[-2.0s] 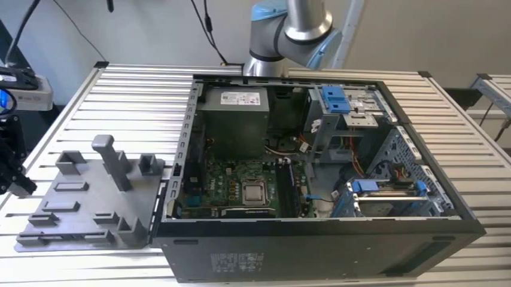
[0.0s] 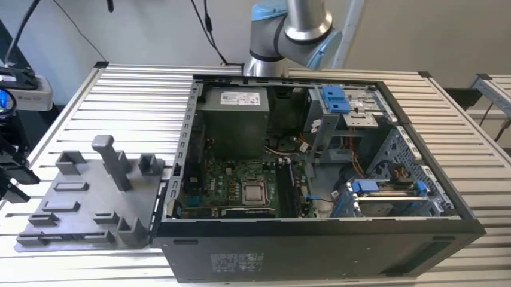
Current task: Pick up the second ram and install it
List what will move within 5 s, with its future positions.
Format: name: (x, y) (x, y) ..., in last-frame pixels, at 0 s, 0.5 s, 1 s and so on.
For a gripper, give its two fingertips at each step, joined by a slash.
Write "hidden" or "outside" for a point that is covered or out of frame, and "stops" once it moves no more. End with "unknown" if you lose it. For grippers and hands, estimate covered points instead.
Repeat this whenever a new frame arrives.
gripper: (30, 184)/(22, 201) (30, 184)/(22, 201) (31, 182)/(20, 204) (29, 182)/(19, 204) (28, 182)/(17, 204) (31, 185)/(20, 207) (34, 188)/(24, 210) (37, 192)/(28, 214) (41, 195)/(31, 217) (43, 198)/(34, 219) (45, 201)/(36, 222)

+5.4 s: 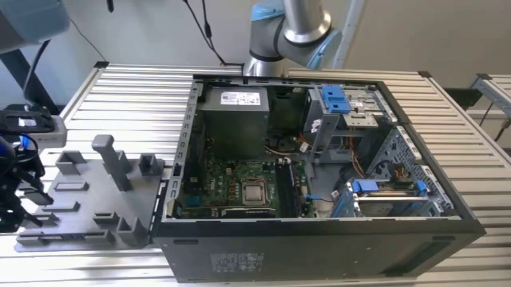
gripper: (44, 205)/(36, 226) (45, 210)/(37, 231) (47, 214)/(38, 236) (49, 218)/(41, 239) (51, 221)/(43, 242) (54, 224)/(46, 245) (56, 226)/(49, 247) (58, 228)/(51, 249) (60, 227)/(53, 248) stops

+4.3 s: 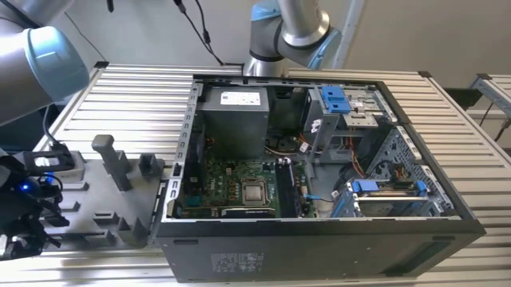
gripper: (61, 227)/(54, 247) (62, 228)/(55, 248) (63, 227)/(56, 247) (63, 225)/(57, 245) (62, 226)/(55, 246) (62, 226)/(55, 246) (62, 226)/(55, 246) (61, 230)/(57, 242) (60, 233)/(58, 239) stops

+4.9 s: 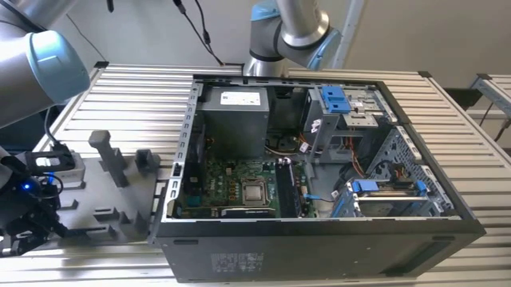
RAM stick: (64, 234) (64, 234) (63, 233) (62, 232) (60, 230) (59, 228) (57, 226) (55, 223) (53, 221) (50, 218) (48, 216)
gripper: (59, 235)/(59, 237) (59, 235)/(59, 237) (59, 235)/(59, 237) (57, 233)/(56, 235) (56, 231)/(55, 234) (54, 230)/(53, 232) (52, 228)/(51, 231) (49, 225)/(48, 228) (46, 222)/(45, 225) (44, 220)/(42, 222) (41, 217)/(39, 220)

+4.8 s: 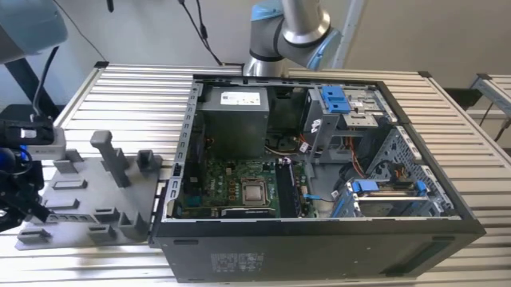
RAM stick: (49, 217) (46, 213) (44, 210) (40, 206) (36, 202) (31, 197) (26, 193) (21, 187) (17, 182) (11, 175) (6, 168)
gripper: (42, 218)/(40, 221) (39, 215)/(38, 218) (35, 212)/(34, 215) (30, 207)/(29, 210) (26, 203)/(24, 206) (21, 199)/(19, 202) (16, 194)/(14, 197) (10, 189)/(8, 191) (4, 183)/(2, 185) outside outside

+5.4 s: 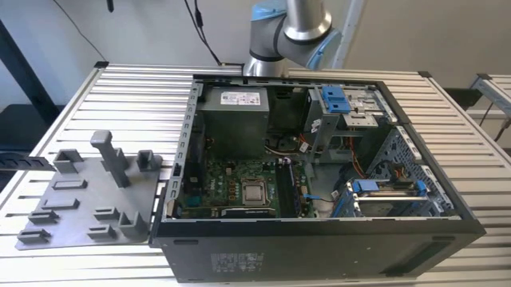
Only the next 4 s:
RAM stick: (2, 163) (1, 162) (2, 161) (4, 161) (18, 161) (33, 160) (49, 160) (64, 160) (78, 160)
gripper: outside outside outside outside (3, 160)/(0, 163) (16, 160)/(14, 163) (32, 160)/(31, 163) (49, 160)/(47, 163) (63, 160)/(62, 162)

